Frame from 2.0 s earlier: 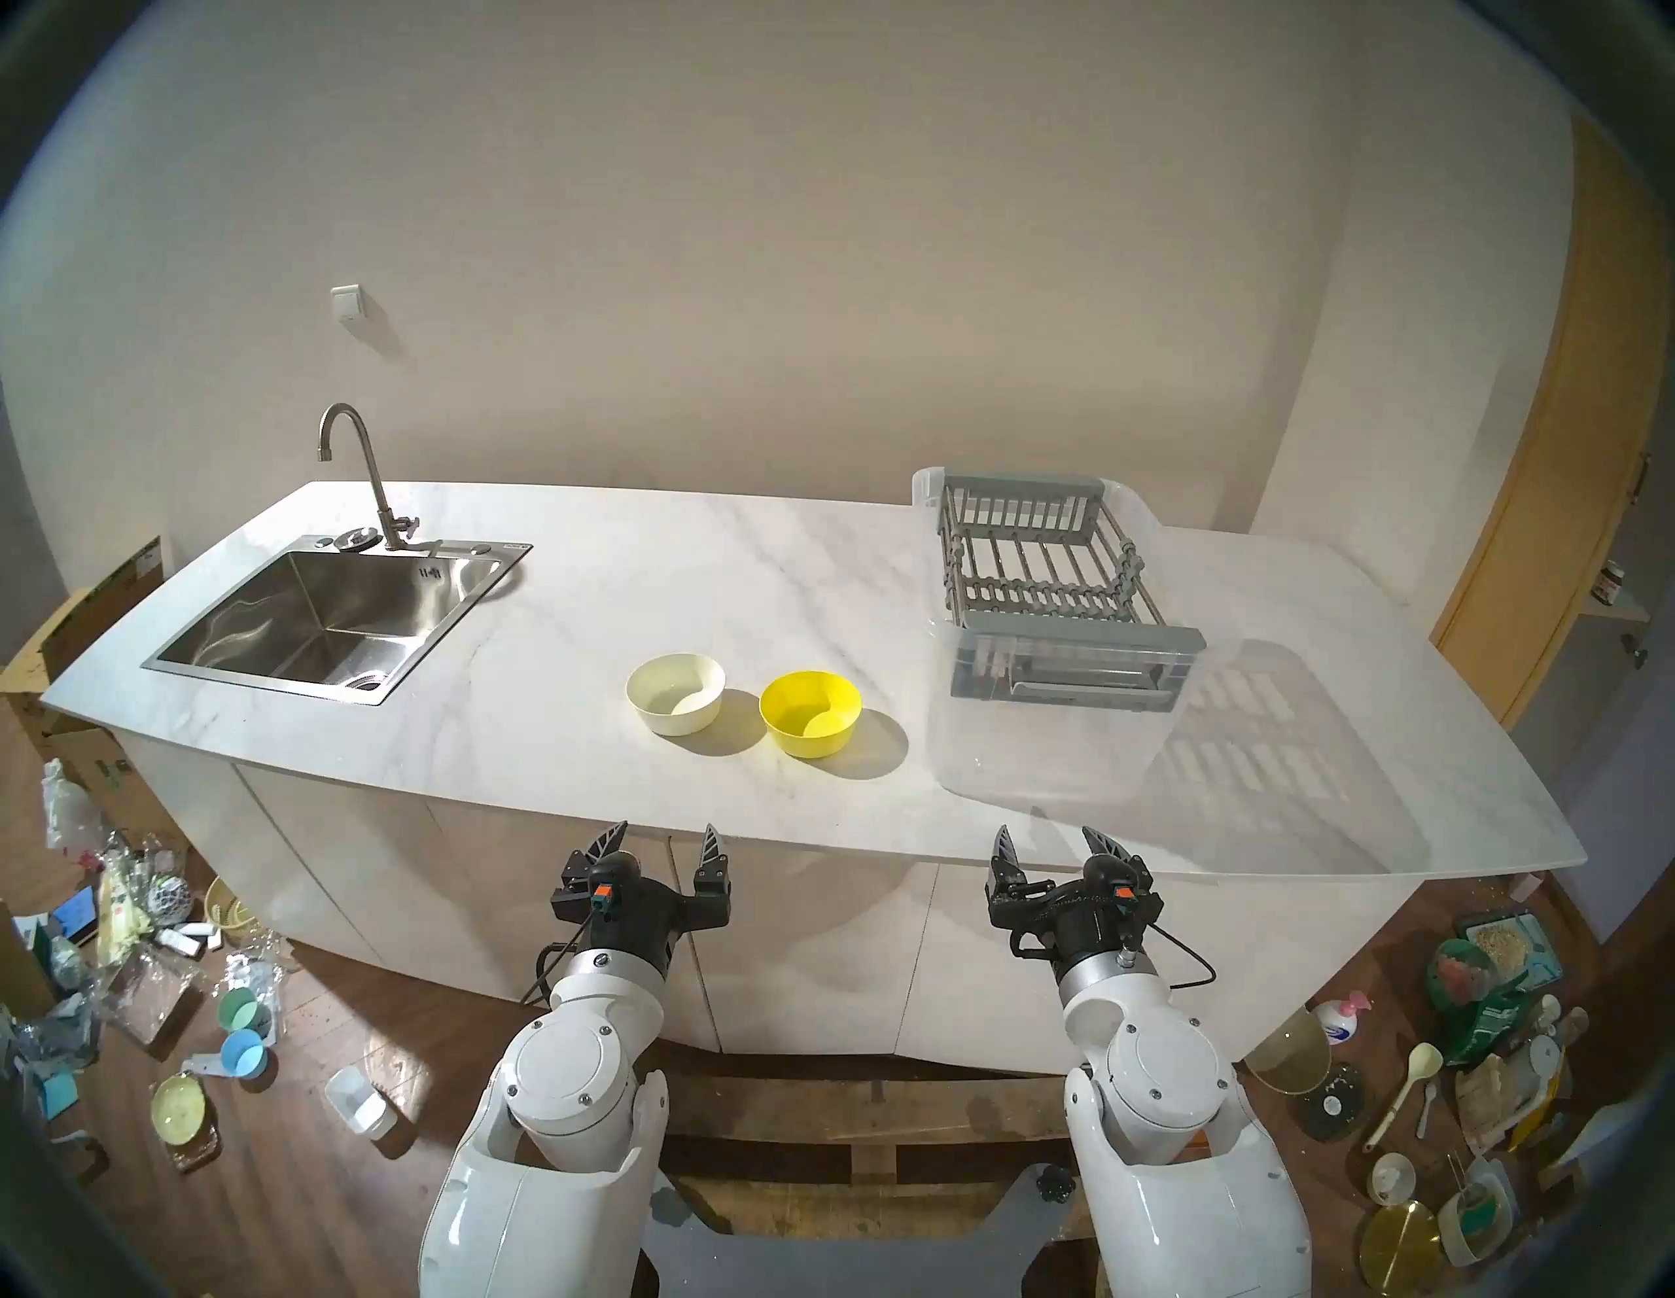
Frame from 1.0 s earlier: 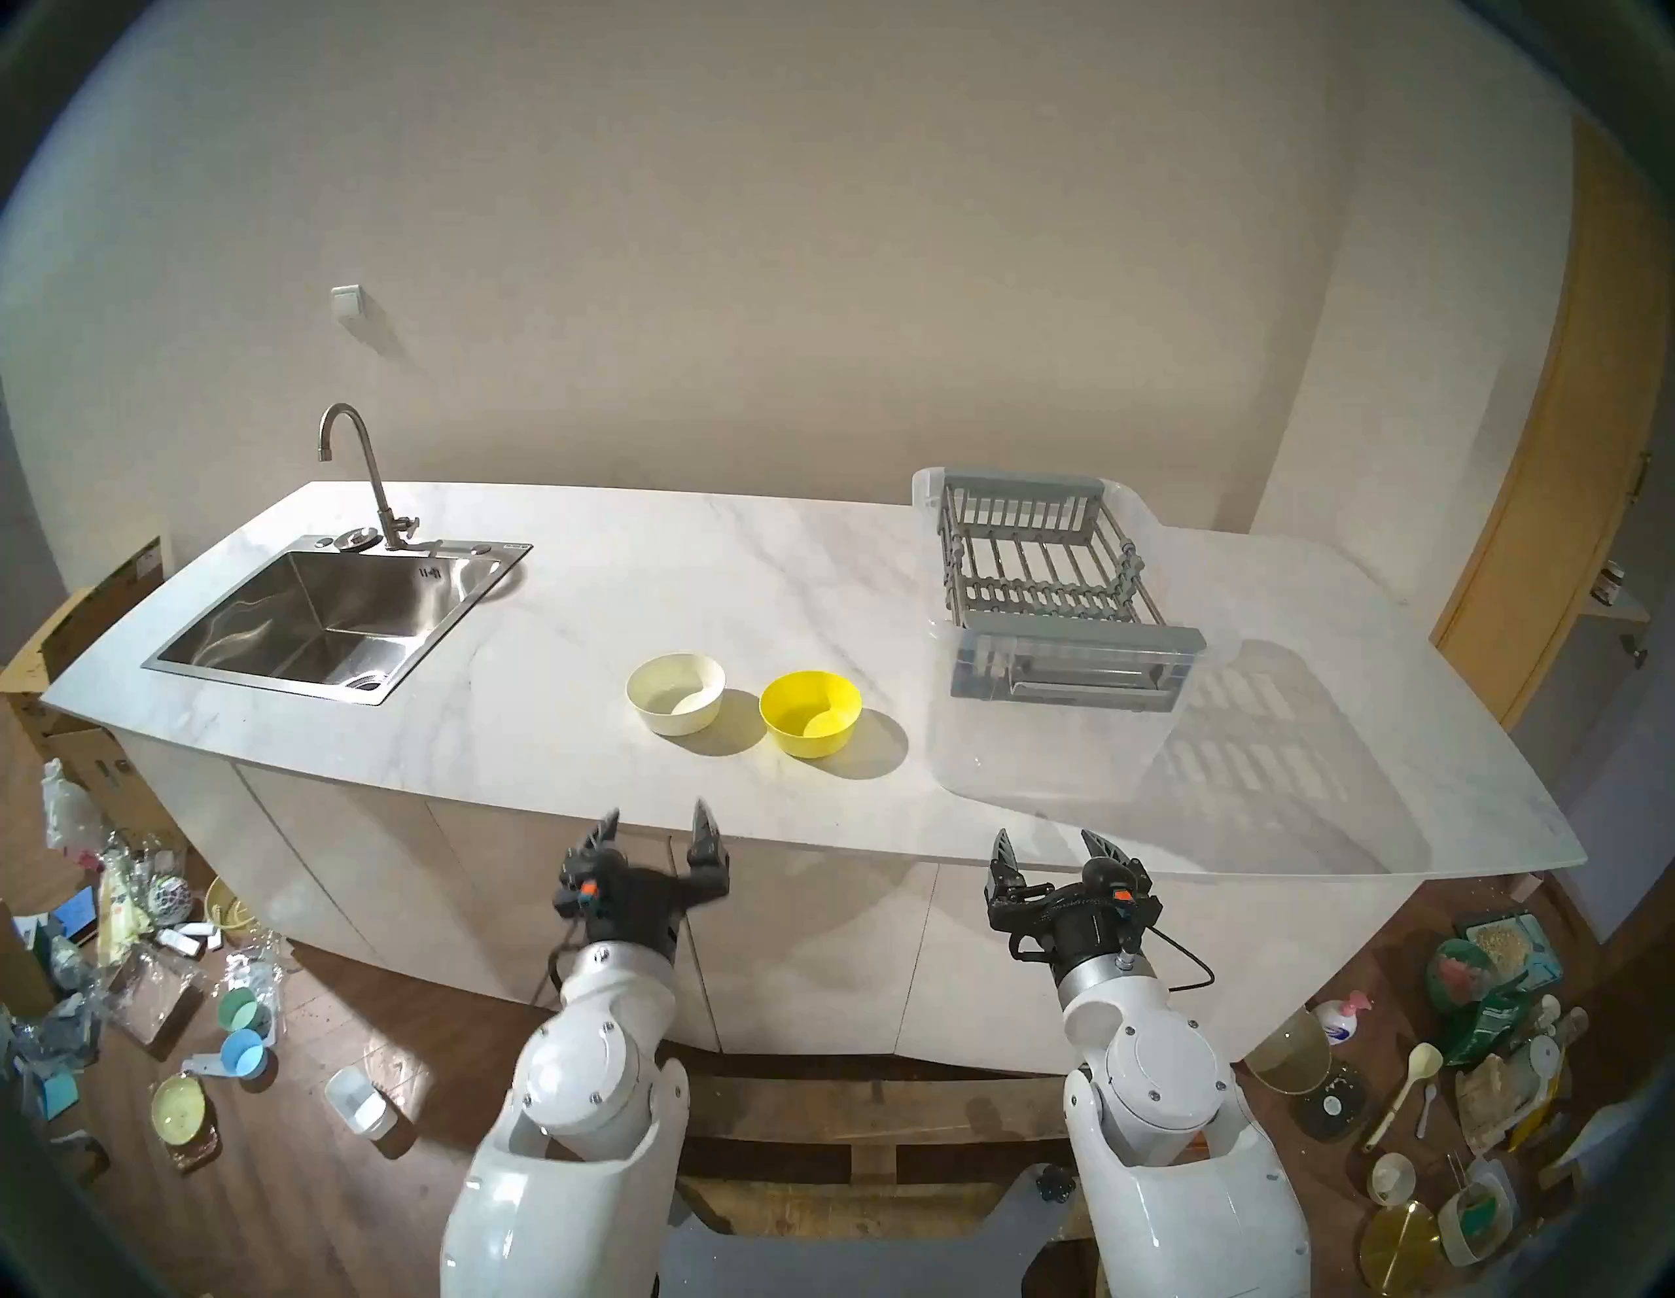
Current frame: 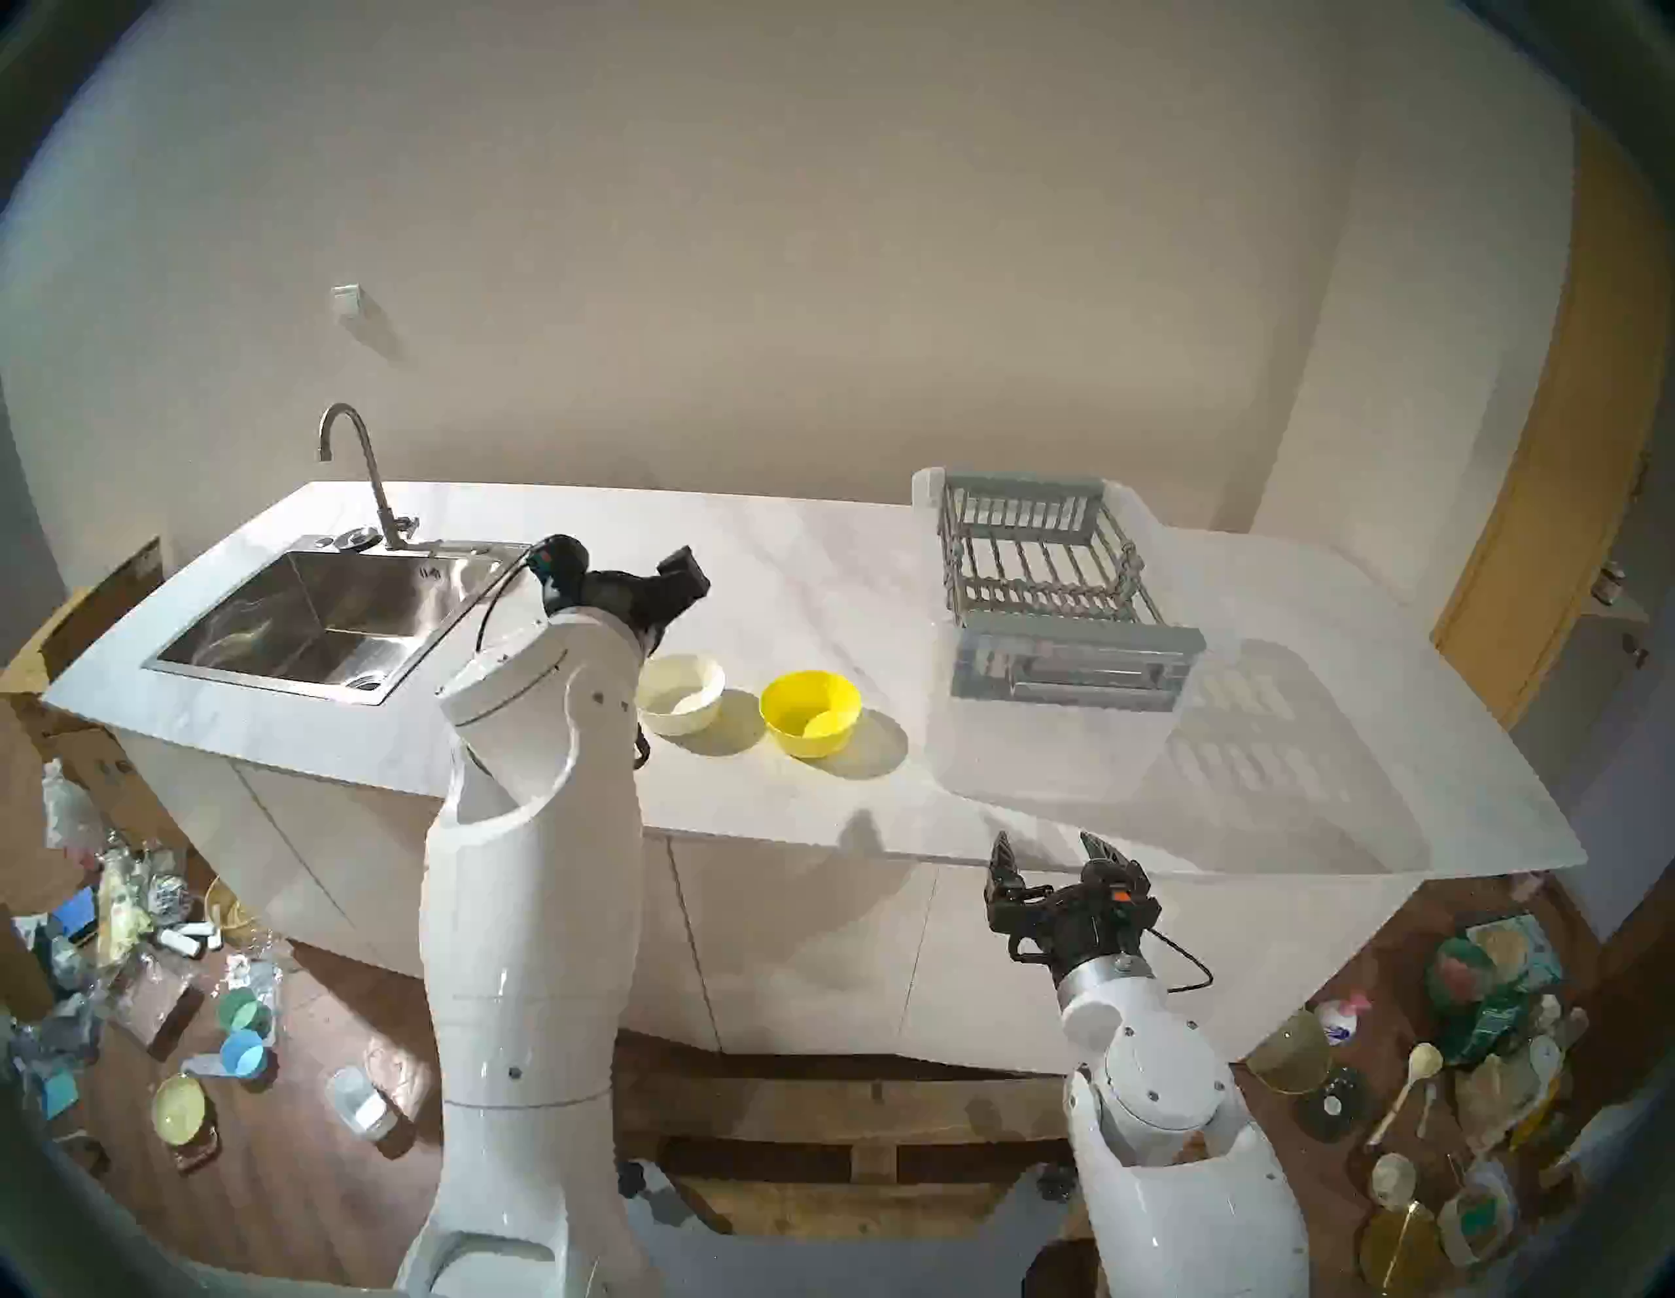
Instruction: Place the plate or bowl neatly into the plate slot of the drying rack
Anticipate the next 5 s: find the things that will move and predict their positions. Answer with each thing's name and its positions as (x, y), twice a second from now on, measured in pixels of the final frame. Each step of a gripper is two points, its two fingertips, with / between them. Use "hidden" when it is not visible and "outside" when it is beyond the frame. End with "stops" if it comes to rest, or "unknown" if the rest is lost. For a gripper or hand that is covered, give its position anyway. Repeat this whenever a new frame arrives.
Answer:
cream white bowl: (678, 694) (678, 694) (678, 694) (678, 694) (678, 694) (678, 694) (678, 694) (678, 694) (678, 694) (678, 694) (721, 588)
left gripper: (591, 557)/(688, 550) (609, 569)/(696, 563) (625, 582)/(704, 576) (635, 603)/(713, 596) (636, 635)/(712, 626) (617, 655)/(695, 645) (629, 673)/(703, 662) (643, 684)/(707, 671) (654, 687)/(695, 676) (665, 691)/(683, 680) (695, 579)/(713, 565)

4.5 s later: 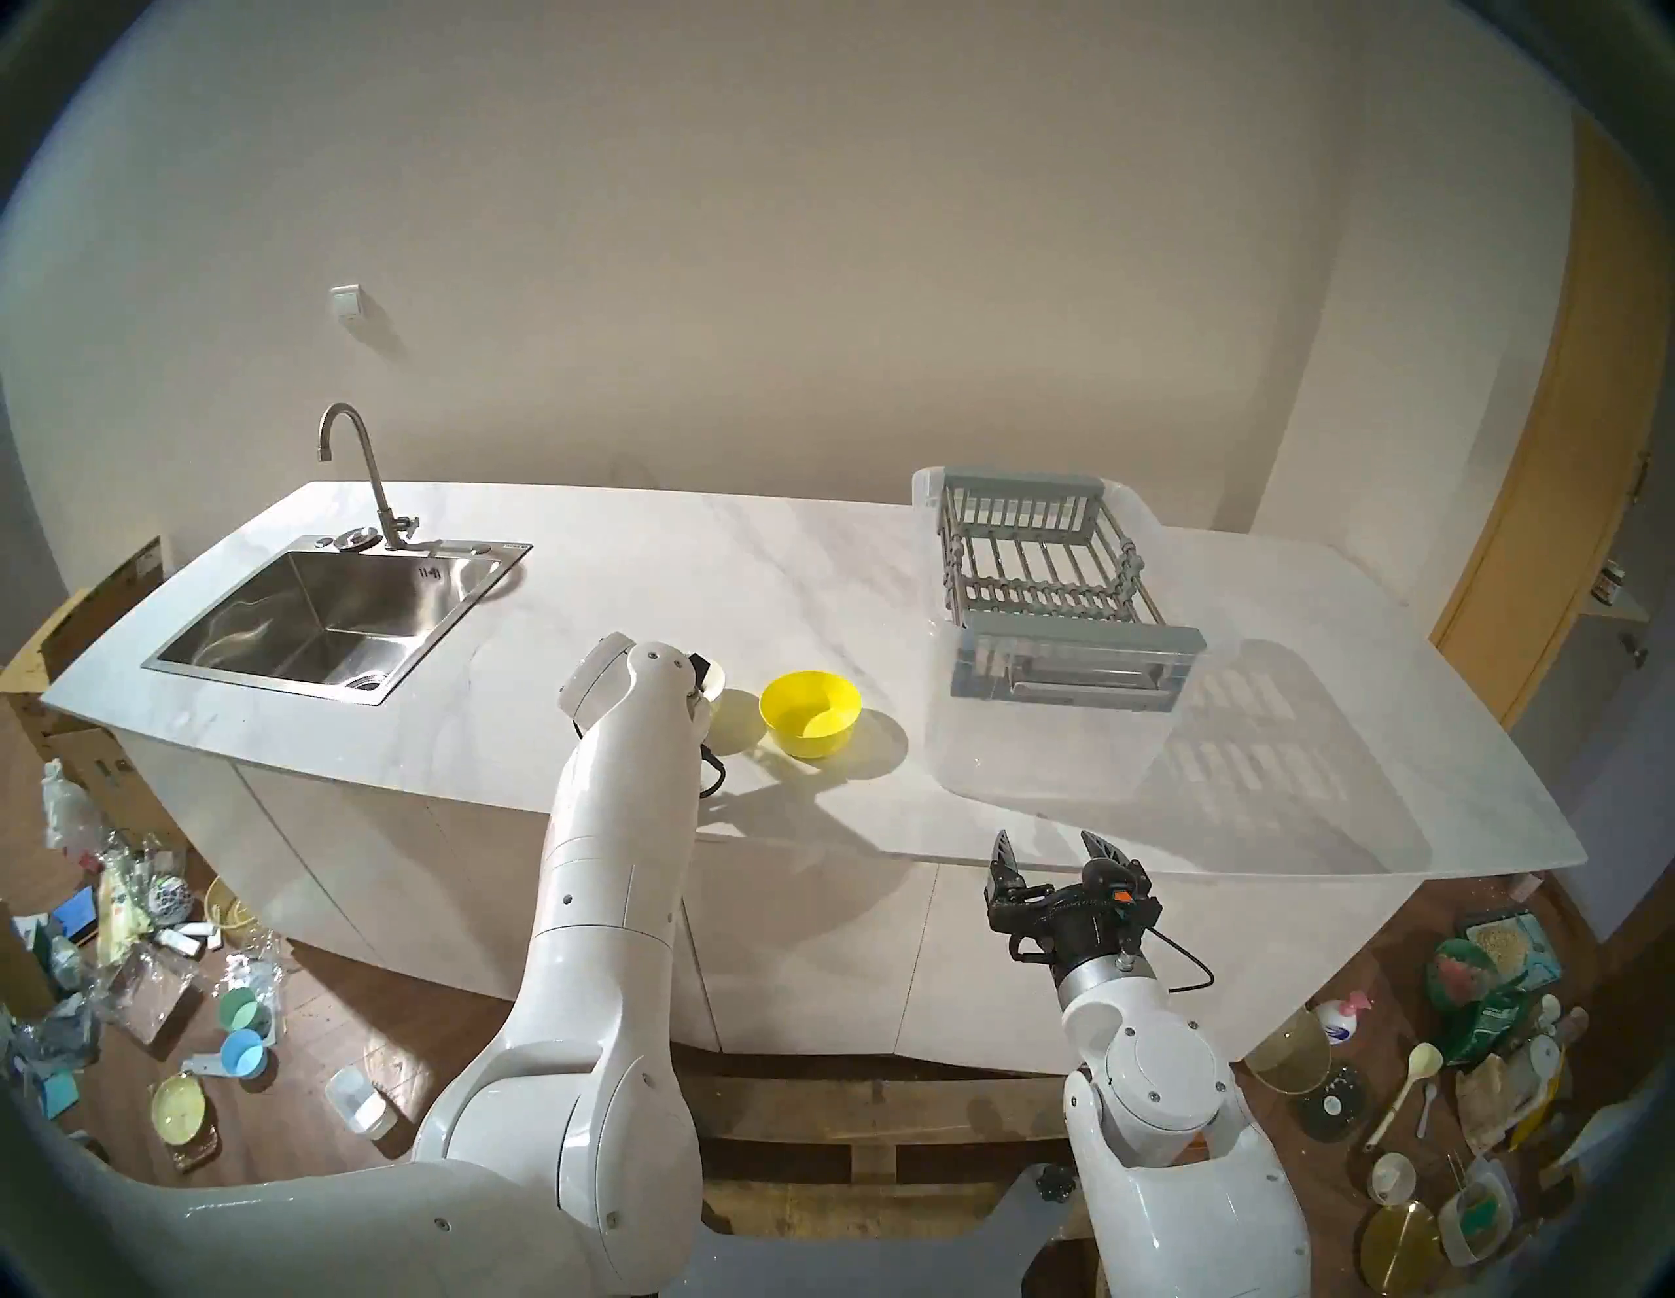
cream white bowl: (678, 694) (721, 588) (763, 482) (857, 450) (962, 437) (1068, 424) (1058, 477) (1049, 530) (1041, 573) stops
left gripper: (665, 691)/(683, 680) (695, 579)/(713, 565) (724, 467)/(743, 450) (824, 430)/(842, 413) (940, 411)/(959, 396) (1057, 393)/(1076, 379) (1056, 443)/(1077, 432) (1055, 493)/(1078, 484) (1020, 514)/(1049, 507) (845, 412)/(902, 412) (719, 416)/(787, 420)

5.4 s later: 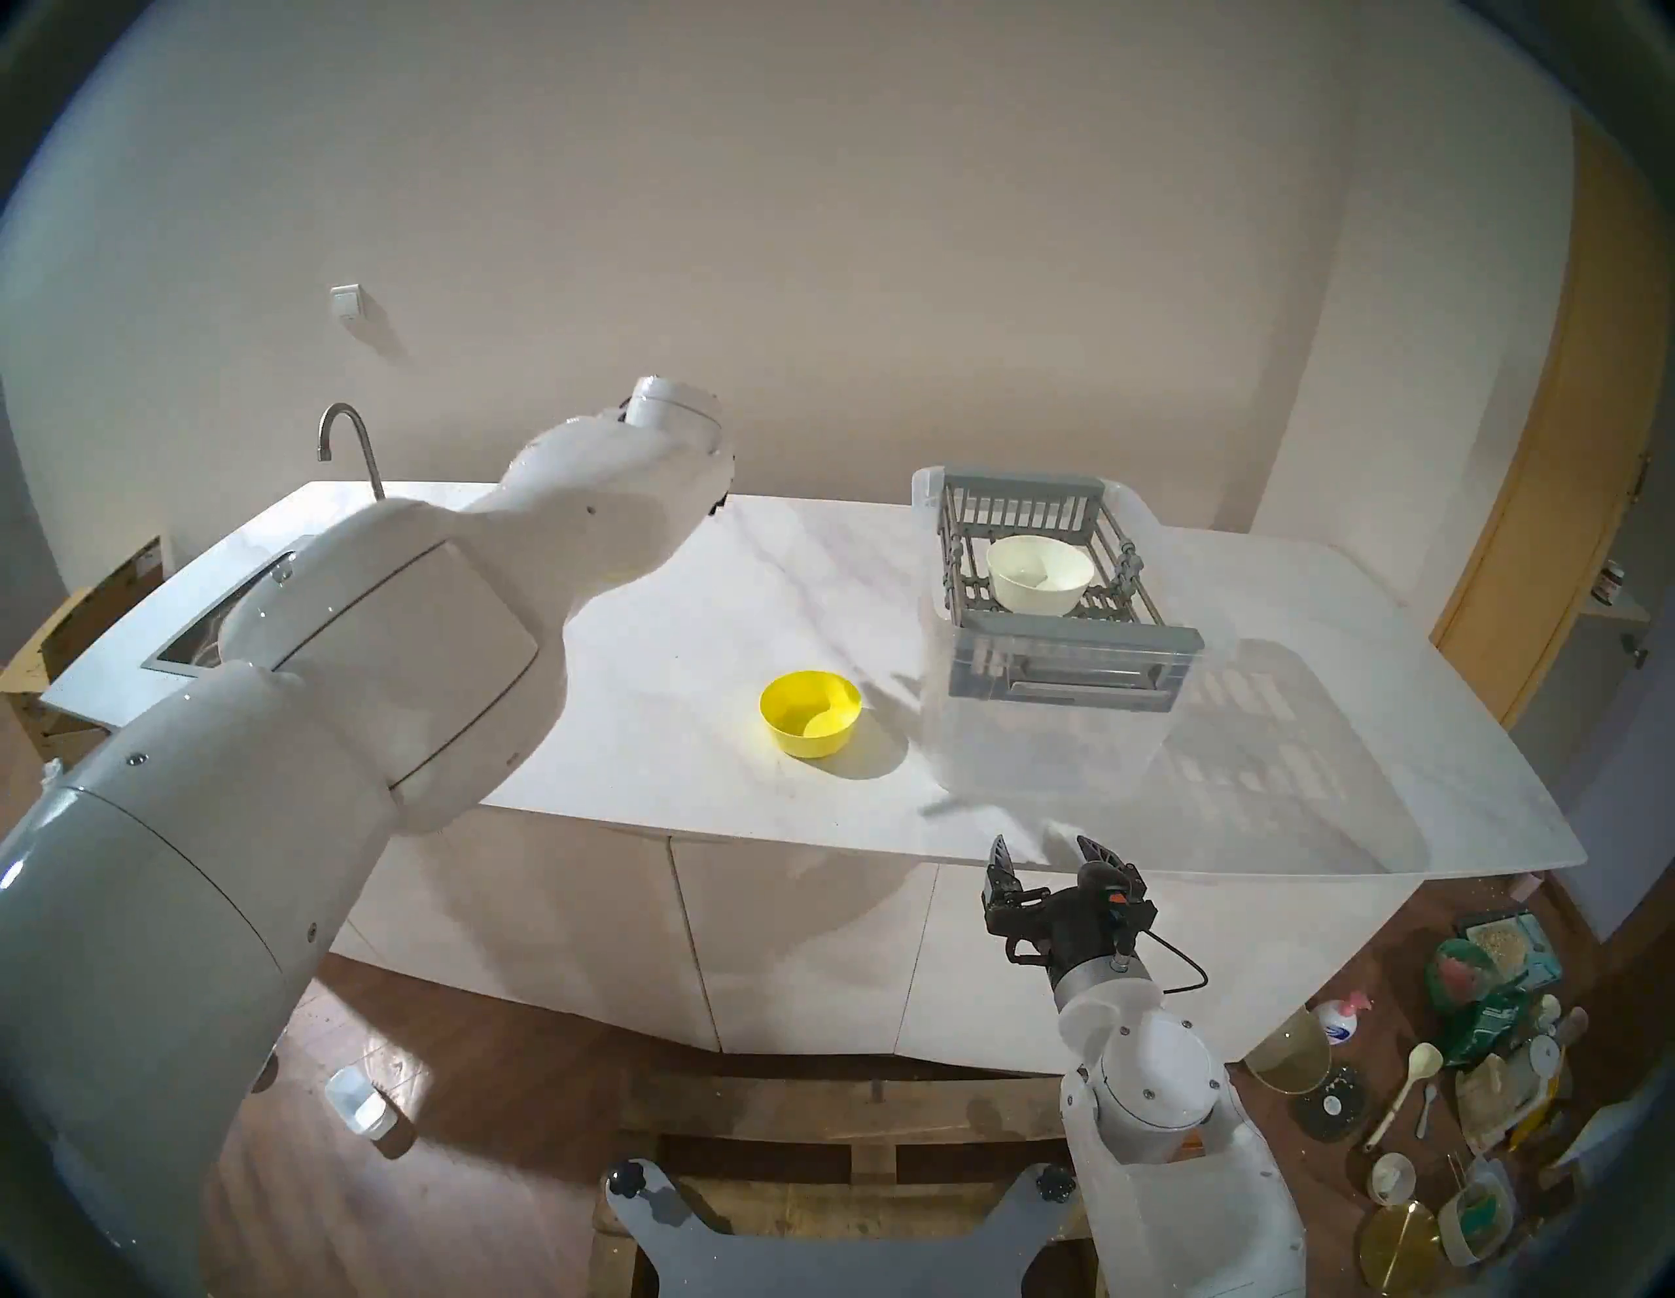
left gripper: (644, 476)/(712, 482) (554, 454)/(631, 459) (531, 400)/(626, 408) (516, 362)/(627, 371) (444, 375)/(566, 381) (373, 389)/(505, 392) (306, 461)/(440, 458) (304, 445)/(437, 440) stops
right gripper: (1000, 835)/(1078, 837) (998, 837)/(1076, 837) (997, 837)/(1076, 837) (998, 836)/(1077, 837) (1000, 834)/(1079, 835) (1001, 831)/(1082, 833) (1002, 830)/(1084, 832) (1002, 830)/(1084, 832) (945, 767)/(1031, 743) (882, 762)/(974, 717) (817, 740)/(895, 676)

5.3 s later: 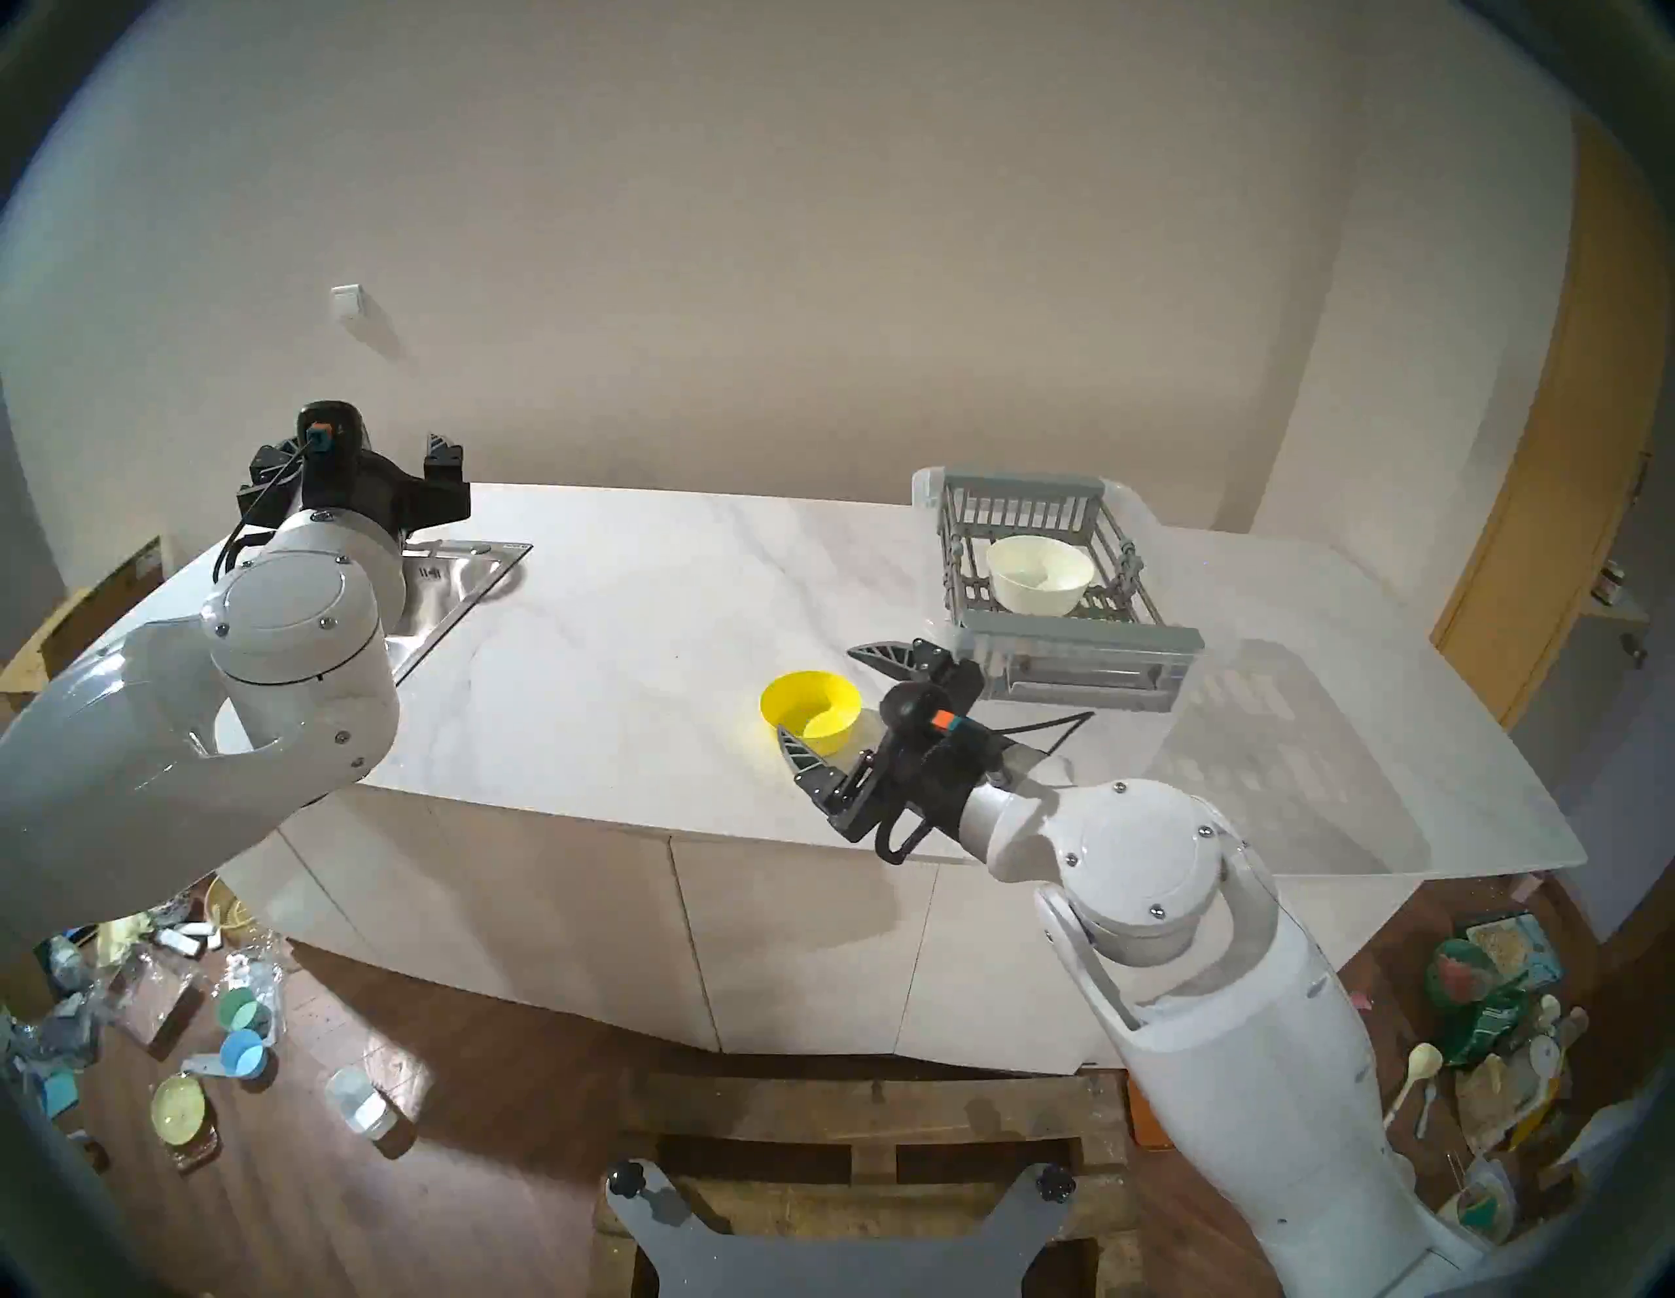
right gripper: (777, 728)/(848, 652) (720, 675)/(777, 589) (680, 722)/(722, 628) (686, 735)/(712, 644) (678, 754)/(699, 665) (699, 728)/(712, 641) (734, 733)/(743, 652) (768, 752)/(772, 675) (778, 755)/(781, 680) (779, 755)/(779, 680) (789, 764)/(786, 689)

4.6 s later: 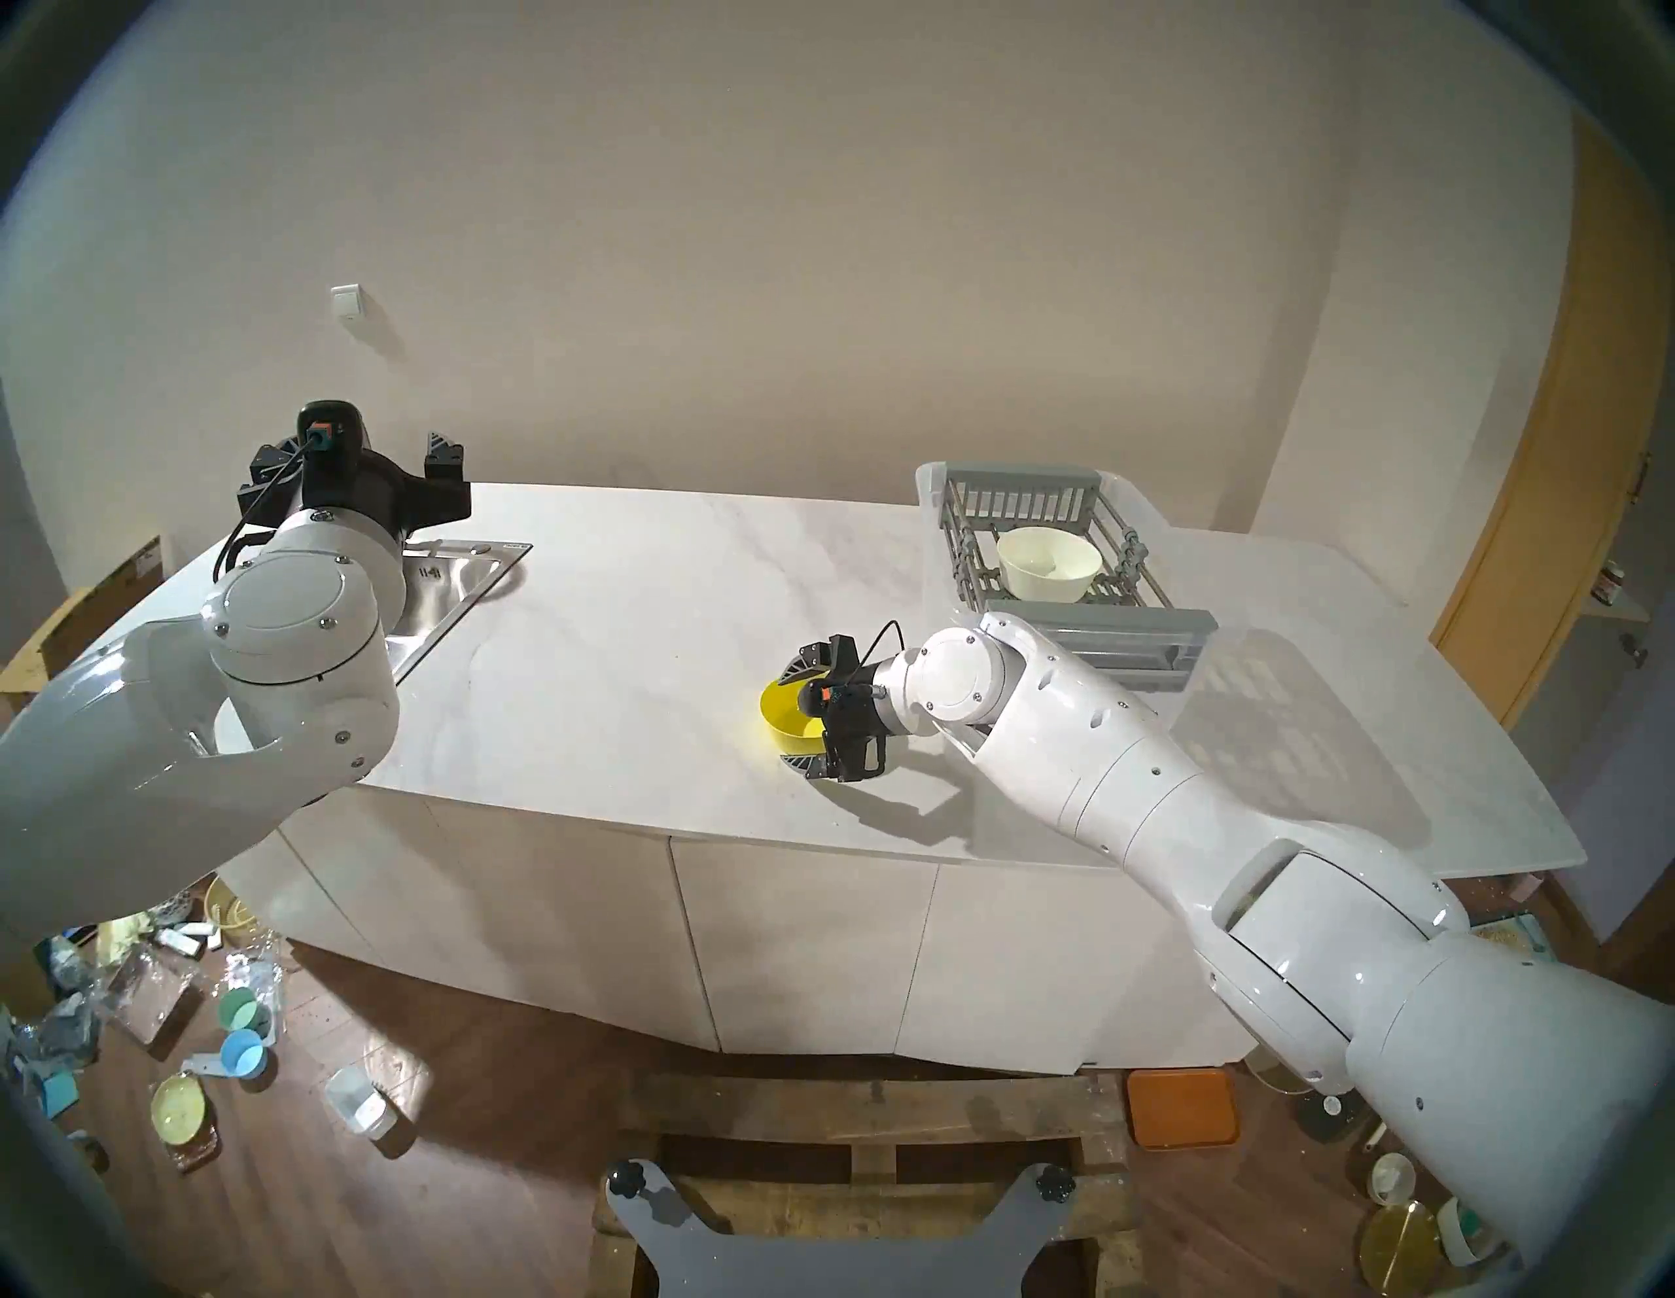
yellow bowl: (811, 714) (811, 714) (811, 714) (811, 714) (775, 687) (725, 640) (753, 561) (923, 421) (995, 434) (1019, 474) (1010, 451)
right gripper: (780, 756)/(780, 680) (791, 766)/(787, 692) (793, 773)/(786, 696) (790, 771)/(786, 701) (758, 740)/(765, 688) (710, 689)/(731, 652) (730, 604)/(747, 559) (896, 460)/(906, 425) (972, 468)/(980, 438) (995, 506)/(1003, 477) (986, 484)/(996, 453)

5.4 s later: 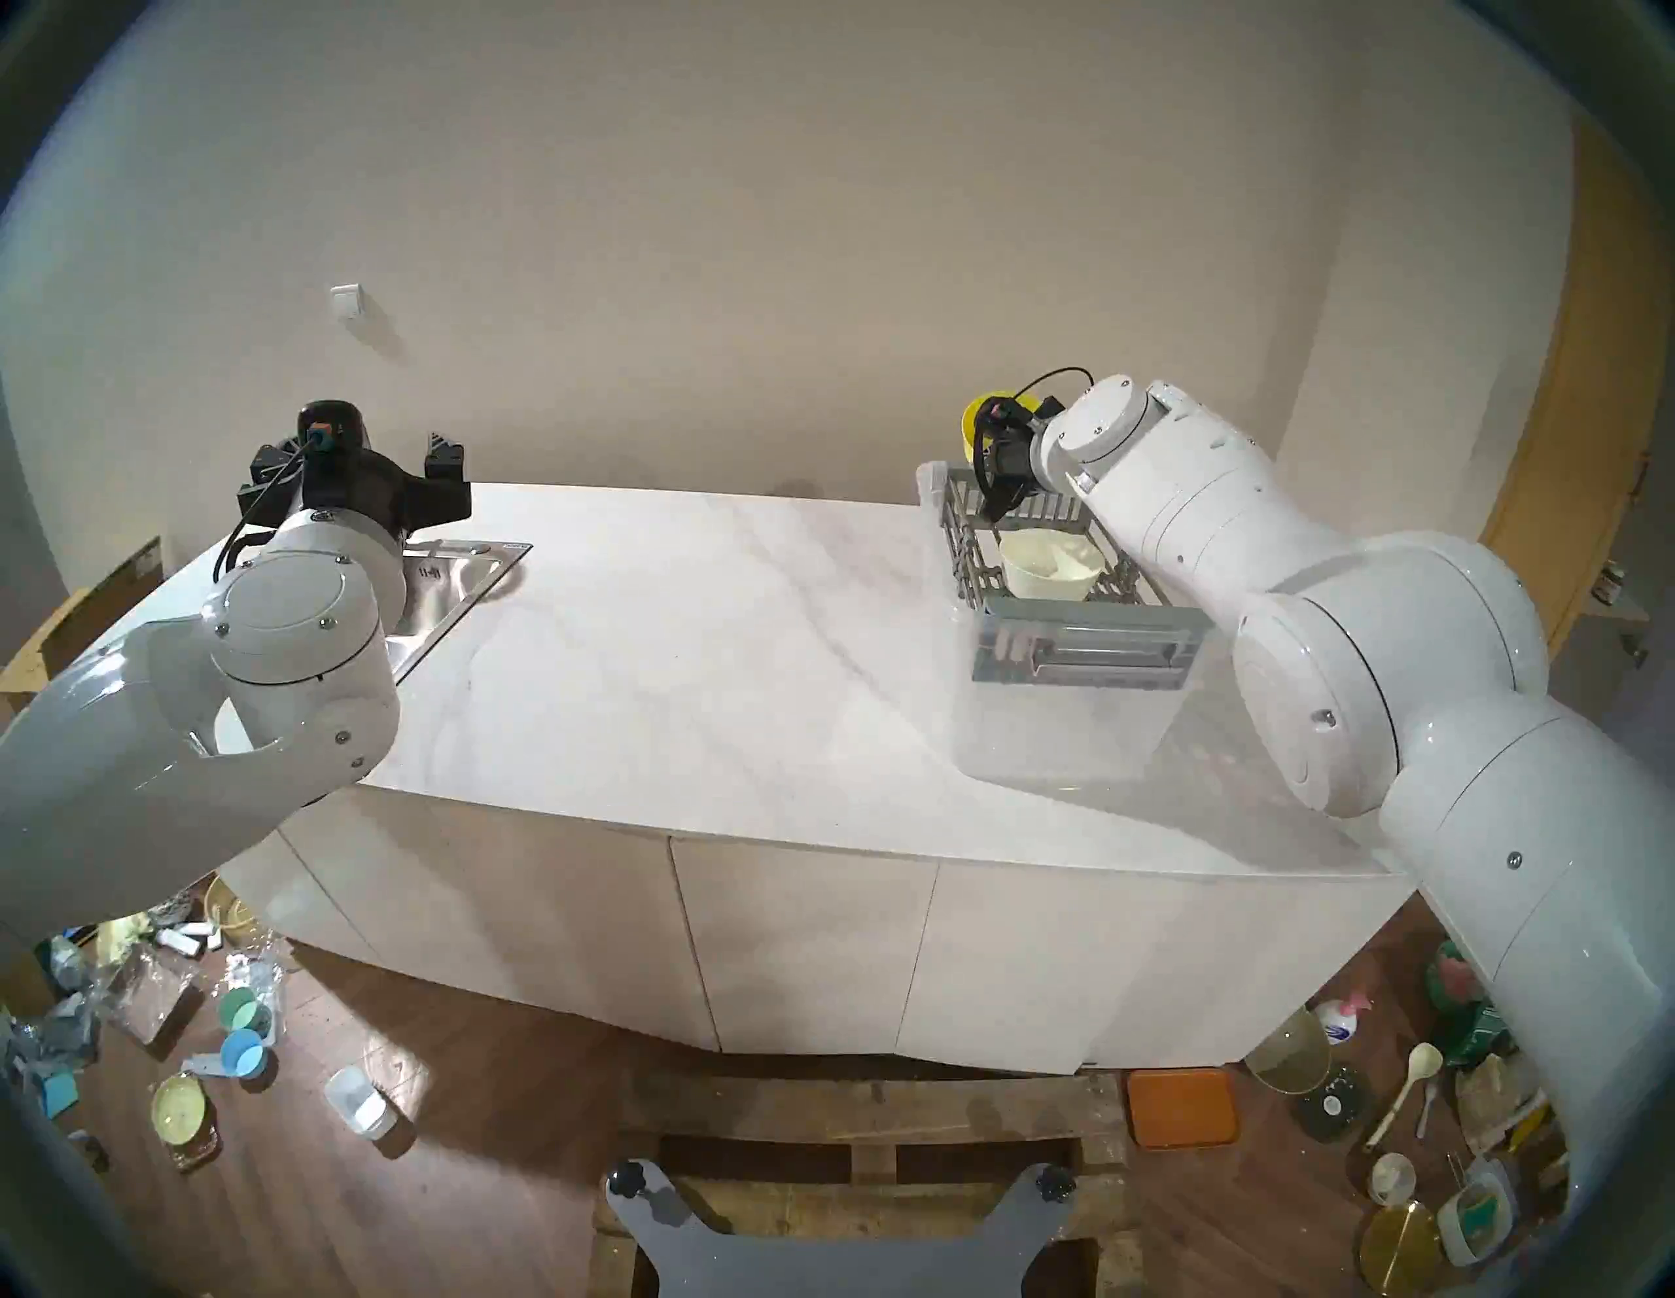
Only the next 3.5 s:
yellow bowl: (1002, 432) (1003, 466) (1005, 523) stops
right gripper: (979, 466)/(989, 434) (966, 473)/(992, 426) (945, 482)/(997, 411) (949, 394)/(1015, 345) (1020, 319)/(1092, 299) (1126, 341)/(1200, 335) (1177, 424)/(1251, 421) (1267, 461)/(1345, 461)

